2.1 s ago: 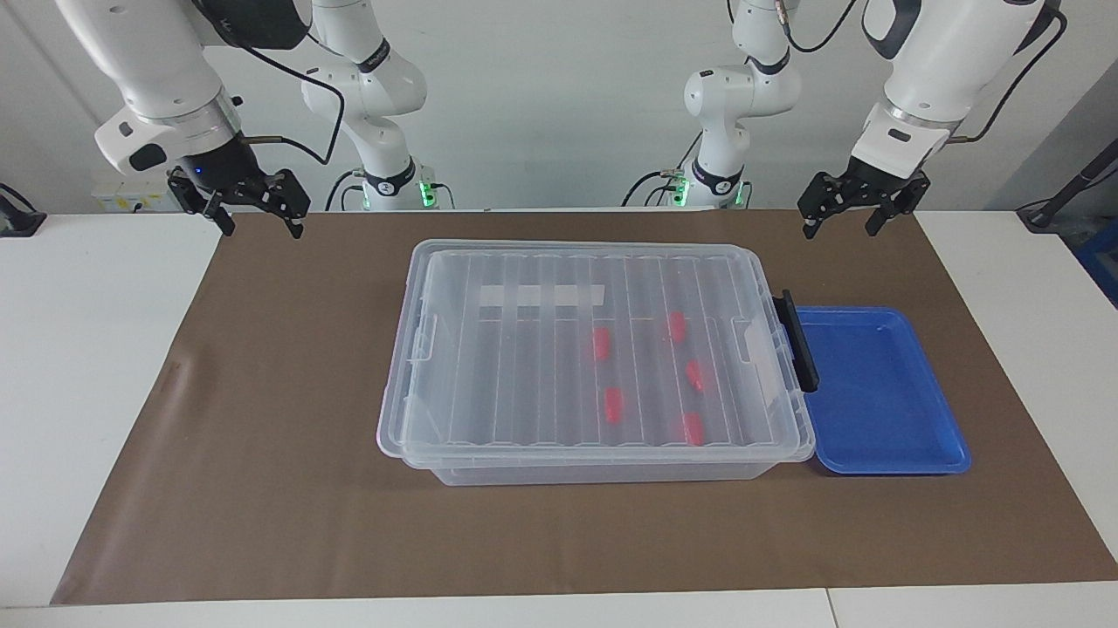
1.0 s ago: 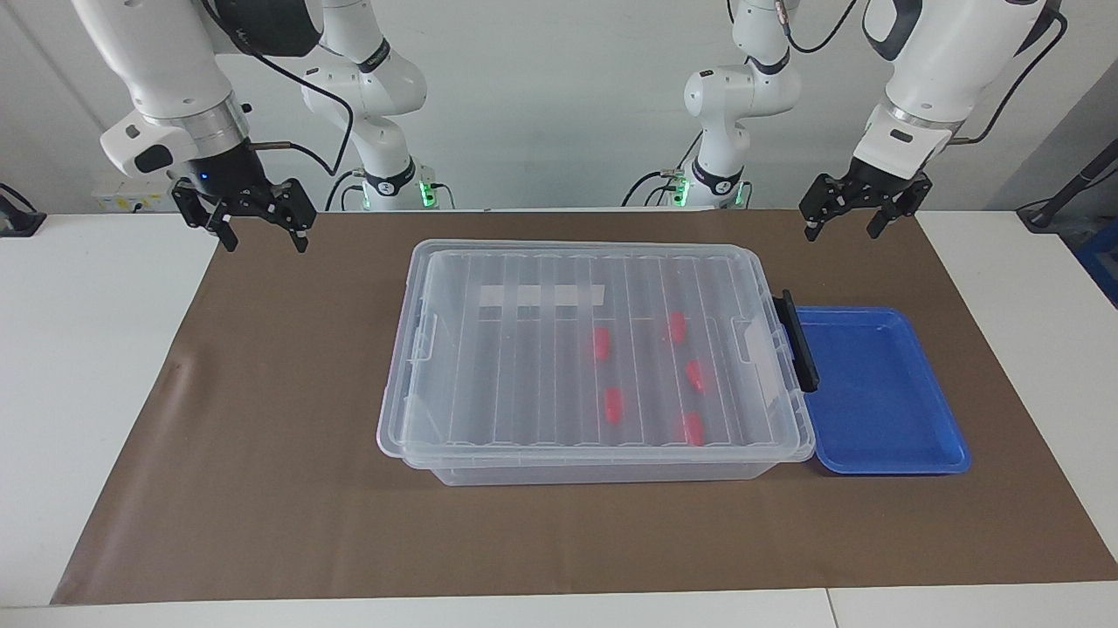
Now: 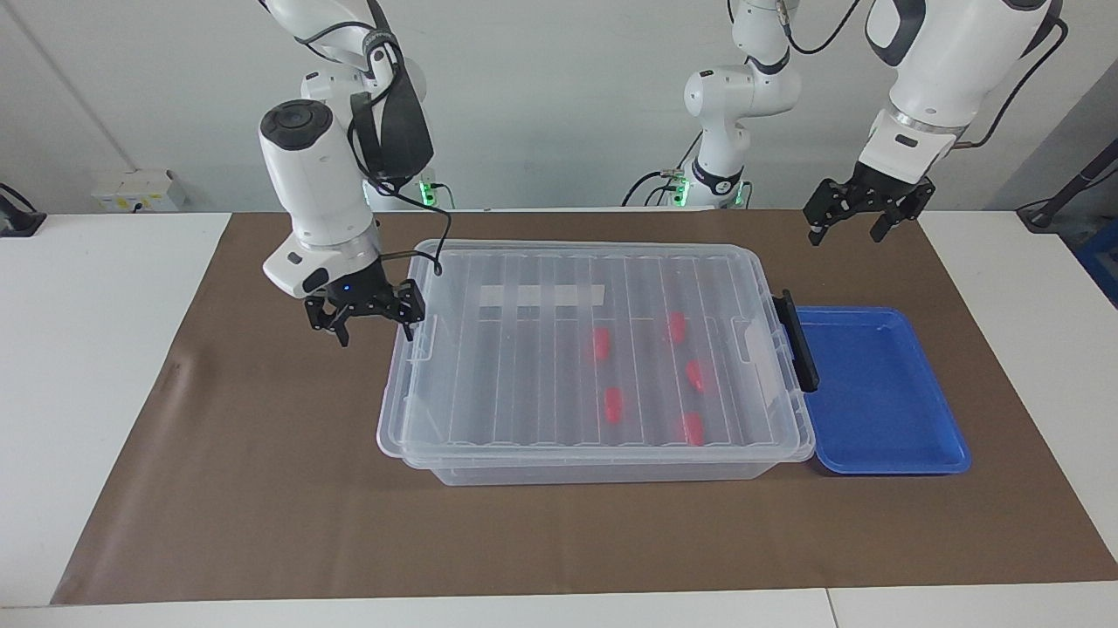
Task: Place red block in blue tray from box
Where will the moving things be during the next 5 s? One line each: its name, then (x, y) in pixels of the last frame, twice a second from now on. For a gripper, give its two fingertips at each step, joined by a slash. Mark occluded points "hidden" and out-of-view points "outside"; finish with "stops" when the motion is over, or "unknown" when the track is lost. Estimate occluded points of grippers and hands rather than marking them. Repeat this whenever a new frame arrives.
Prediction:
clear plastic lid: (594, 351) (594, 351) (575, 351) (544, 352) (505, 350) (484, 349) (474, 349) stops
robot's left gripper: (818, 241)/(875, 238) (819, 241)/(876, 237) (819, 243)/(876, 239) (813, 251)/(870, 248) (783, 279)/(834, 270) (728, 312)/(772, 298) (707, 352)/(748, 337) (693, 364)/(733, 350) (671, 383)/(713, 370) (679, 385)/(707, 377) (701, 379)/(717, 373)
robot's right gripper: (350, 348)/(409, 343) (355, 357)/(412, 352) (333, 359)/(391, 357) (303, 360)/(362, 361) (264, 351)/(325, 356) (246, 347)/(306, 354) (235, 344)/(296, 352) (228, 339)/(289, 348) (233, 300)/(294, 309) (219, 239)/(283, 248) (221, 239)/(284, 248)

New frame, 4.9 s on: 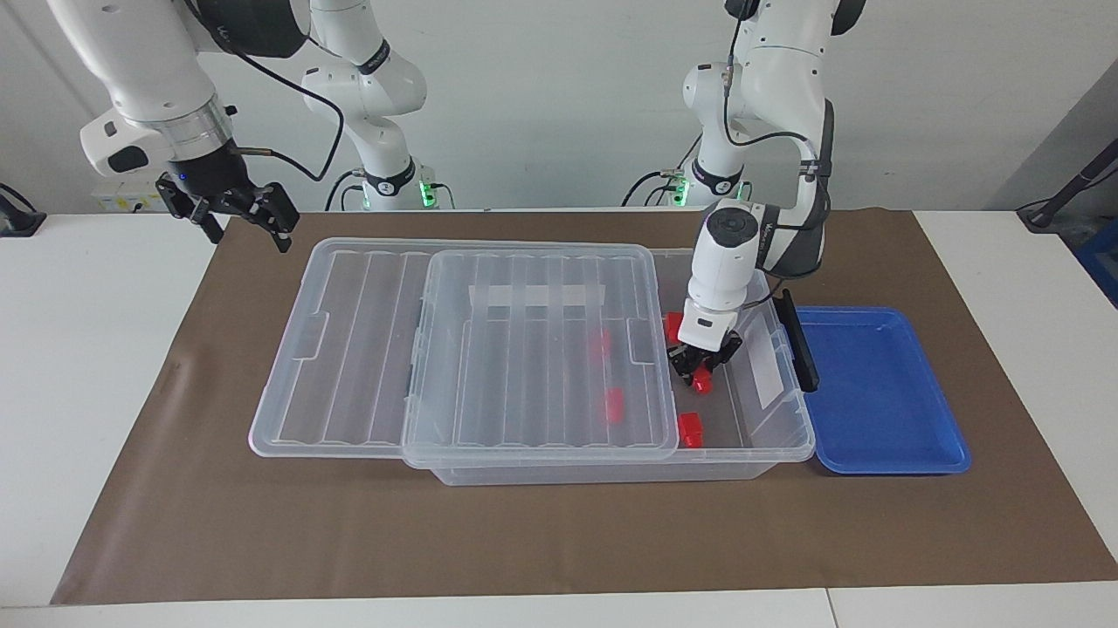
red block: (701, 377) (726, 356) (782, 338) (873, 320) (914, 336) (902, 366) (880, 396) (871, 400) stops
robot's left gripper: (696, 381)/(711, 376) (718, 354)/(733, 347) (764, 343)/(777, 333) (854, 320)/(871, 314) (900, 336)/(920, 335) (892, 370)/(912, 371) (865, 403)/(882, 402) (859, 402)/(896, 399) (900, 330)/(957, 327) (868, 309)/(929, 311) (850, 272)/(913, 274)

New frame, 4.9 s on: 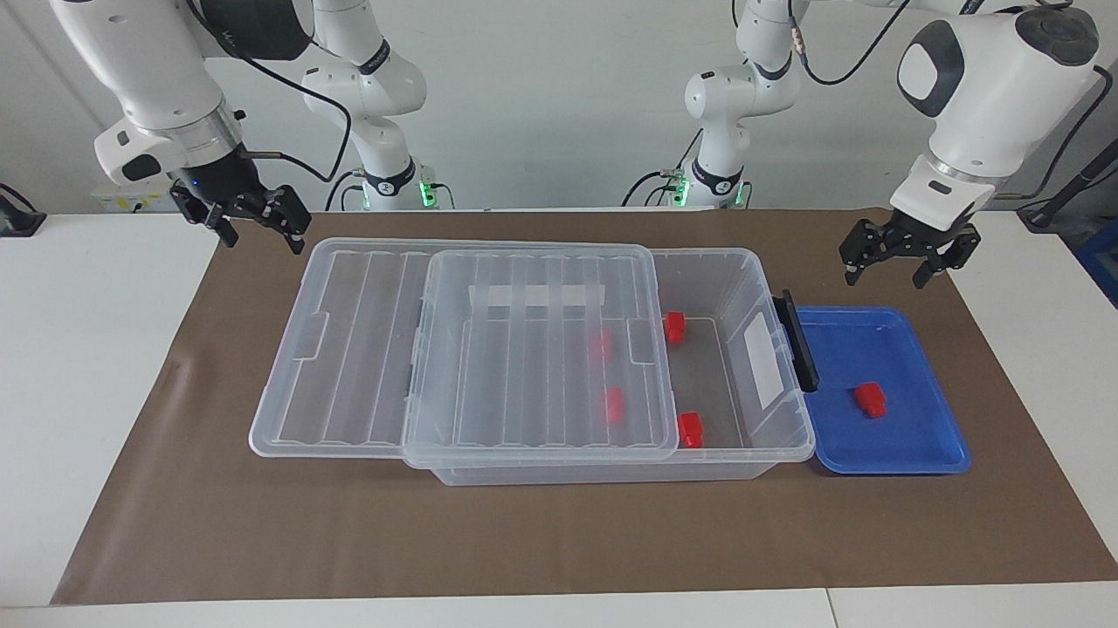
clear plastic lid: (468, 349) (468, 349) (468, 349) (470, 349) (484, 349) (508, 349) (551, 349) (577, 350) (588, 351) stops
robot's left gripper: (855, 280)/(918, 282) (832, 247)/(897, 251) (828, 234)/(893, 238) stops
robot's right gripper: (235, 242)/(297, 249) (232, 252)/(283, 256) (232, 310)/(234, 310) (260, 365)/(261, 365) (288, 368)/(288, 368) (319, 368)/(319, 368) (357, 364)/(358, 364) (380, 361)/(381, 361) (390, 360)/(390, 360) stops

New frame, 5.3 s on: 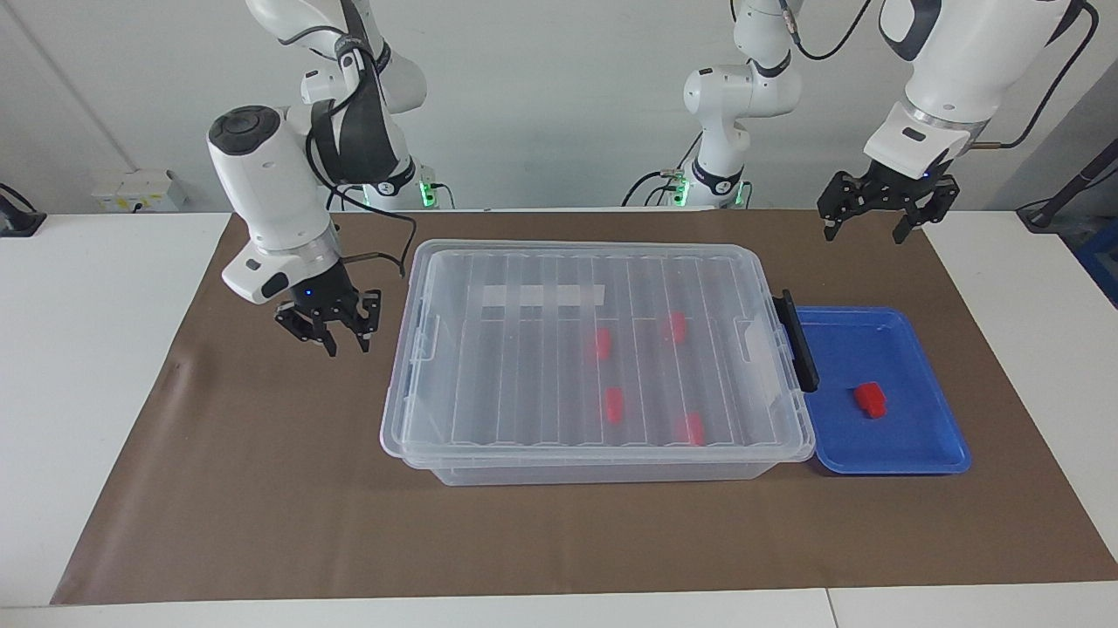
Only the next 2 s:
robot's right gripper: (338, 352)/(364, 349) (250, 273)/(312, 276) (213, 231)/(273, 239) (219, 234)/(281, 238) (230, 234)/(293, 238)

